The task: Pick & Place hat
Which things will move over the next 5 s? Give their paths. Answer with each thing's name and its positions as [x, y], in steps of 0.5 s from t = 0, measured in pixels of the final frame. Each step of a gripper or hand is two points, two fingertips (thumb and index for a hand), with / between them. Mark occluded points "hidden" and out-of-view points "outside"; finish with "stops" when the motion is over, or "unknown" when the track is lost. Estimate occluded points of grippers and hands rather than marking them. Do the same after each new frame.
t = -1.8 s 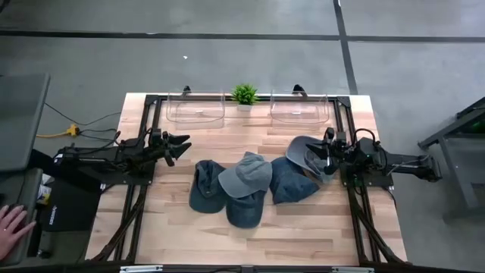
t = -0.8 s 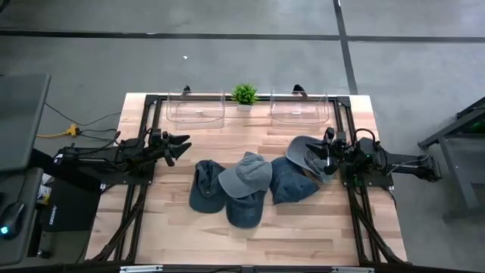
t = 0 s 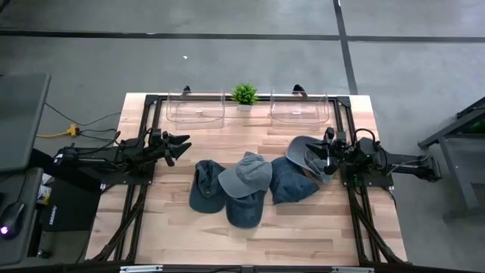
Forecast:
robot's left gripper: [190, 138]/[192, 144] [190, 138]/[192, 144] [190, 138]/[192, 144] [190, 139]/[191, 144] [186, 133]/[186, 140] [179, 122]/[180, 130] [188, 118]/[194, 129] [194, 112]/[203, 120] [189, 136]/[201, 138] [186, 151]/[198, 156] [188, 168]/[205, 174]

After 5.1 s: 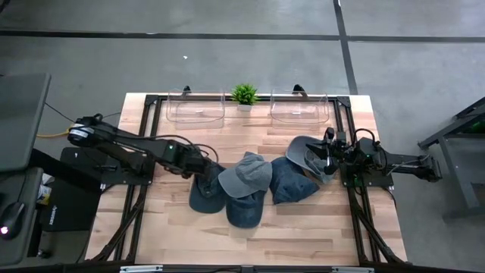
dark teal baseball cap: [208, 187] [208, 187] [208, 187] [208, 187] [206, 186] [196, 180] [197, 167] [205, 156] [204, 144] [200, 127] [198, 103]
dark blue baseball cap: [246, 200] [246, 200] [246, 200] [246, 200] [244, 199] [232, 190] [231, 183] [239, 183] [244, 181] [245, 178] [246, 178]
gray baseball cap: [246, 175] [246, 175] [246, 175] [246, 175] [244, 174] [231, 166] [237, 160] [250, 158] [250, 157] [246, 156] [245, 155]
robot's left gripper: [189, 172]/[205, 177] [192, 180]/[209, 183] [194, 182]/[204, 183] [198, 184]/[199, 184] [199, 182]/[199, 182] [187, 176]/[187, 176] [188, 162]/[188, 162] [202, 155]/[202, 155] [189, 151]/[189, 151] [183, 123]/[183, 123] [174, 98]/[174, 98]

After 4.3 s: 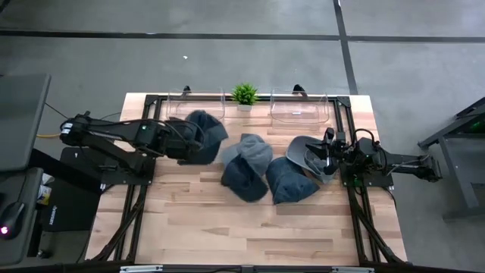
dark teal baseball cap: [201, 137] [199, 113] [197, 88] [187, 81] [180, 87] [175, 91] [174, 93] [174, 94] stops
robot's left gripper: [187, 138]/[187, 138] [177, 105]/[177, 105] [178, 93]/[178, 93] [177, 91]/[177, 91] [177, 99]/[177, 99] [172, 100]/[172, 100] [173, 102]/[173, 102] [172, 104]/[172, 104] [172, 106]/[172, 105] [170, 107]/[175, 104] [169, 109]/[177, 102]

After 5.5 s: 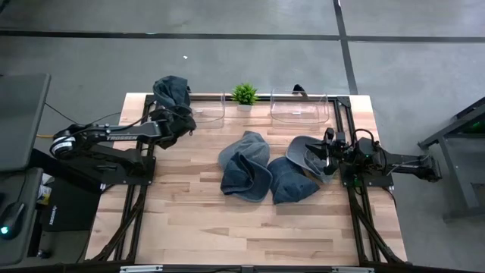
robot's left gripper: [169, 111]/[180, 102] [168, 107]/[182, 100] [178, 115]/[191, 113] [197, 139]/[209, 144] [212, 159]/[223, 166] [220, 169]/[230, 179] [219, 169]/[230, 178] [223, 163]/[232, 171] [227, 168]/[236, 175] [226, 169]/[236, 176] [229, 173]/[232, 175]

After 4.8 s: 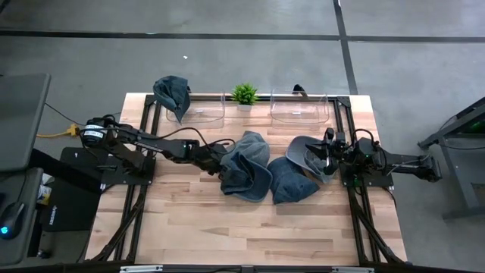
dark blue baseball cap: [246, 177] [241, 174] [236, 170] [231, 165] [227, 161] [222, 141] [212, 123] [203, 109] [196, 98] [197, 97] [191, 94]
human hand: outside outside outside outside outside outside outside outside outside [158, 263]/[144, 271] [153, 252]/[134, 260]
robot's left gripper: [227, 172]/[233, 176] [230, 174]/[231, 174] [228, 170]/[228, 170] [221, 155]/[221, 155] [220, 153]/[220, 153] [218, 136]/[218, 136] [207, 117]/[207, 117] [197, 101]/[197, 101] [190, 92]/[190, 92] [194, 90]/[194, 90] [188, 89]/[188, 89]

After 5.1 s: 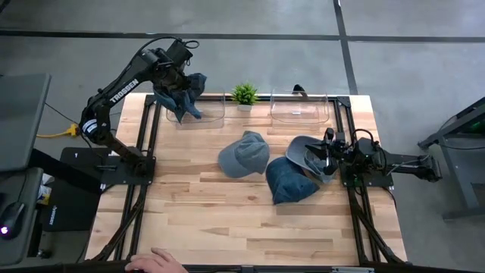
dark blue baseball cap: [189, 94] [186, 96] [183, 96] [182, 96] [182, 96] [190, 98] [206, 107] stops
human hand: [152, 249]/[132, 257] [149, 244]/[130, 247] [147, 242]/[126, 243] [141, 243]/[114, 243] [132, 242]/[105, 245] [120, 251]/[98, 256] outside outside outside outside outside
robot's left gripper: [187, 89]/[187, 89] [184, 93]/[184, 93] [178, 95]/[178, 95] [171, 92]/[173, 92] [164, 90]/[169, 89] [163, 82]/[168, 81] [193, 88]/[198, 88] [214, 113]/[219, 115] [234, 148]/[237, 153] [234, 175]/[235, 181] [233, 178]/[234, 184]

